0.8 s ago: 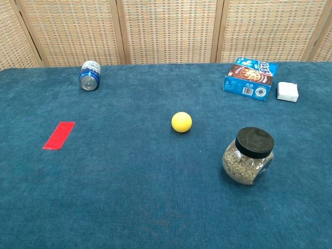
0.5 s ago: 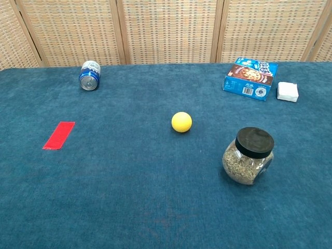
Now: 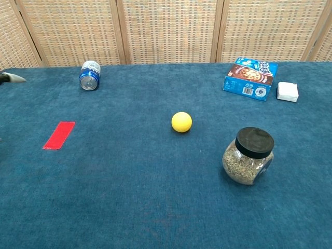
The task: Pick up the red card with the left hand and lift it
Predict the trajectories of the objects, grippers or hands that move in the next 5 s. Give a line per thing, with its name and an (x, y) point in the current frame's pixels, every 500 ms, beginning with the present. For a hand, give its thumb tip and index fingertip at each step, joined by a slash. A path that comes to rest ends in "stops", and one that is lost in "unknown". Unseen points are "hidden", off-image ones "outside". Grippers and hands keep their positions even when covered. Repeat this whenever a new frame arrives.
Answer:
left robot hand: (1, 140)/(26, 81) (25, 142)/(44, 100) (45, 145)/(59, 116) (47, 149)/(60, 120) (51, 143)/(62, 116) (49, 136)/(58, 113) (41, 141)/(46, 128) (43, 145)/(46, 136) (46, 149)/(49, 140) (49, 148)/(52, 142) (50, 148)/(52, 144)

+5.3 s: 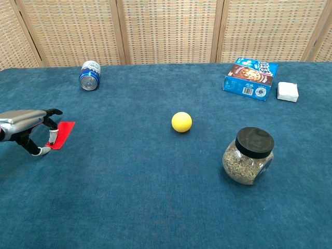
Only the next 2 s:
red card: (59, 135) (60, 135) (61, 132) (64, 117) (69, 84)
left robot hand: (51, 148)/(52, 145) (51, 147)/(51, 145) (54, 140)/(53, 138) (63, 110)/(62, 107) (67, 76)/(65, 73)

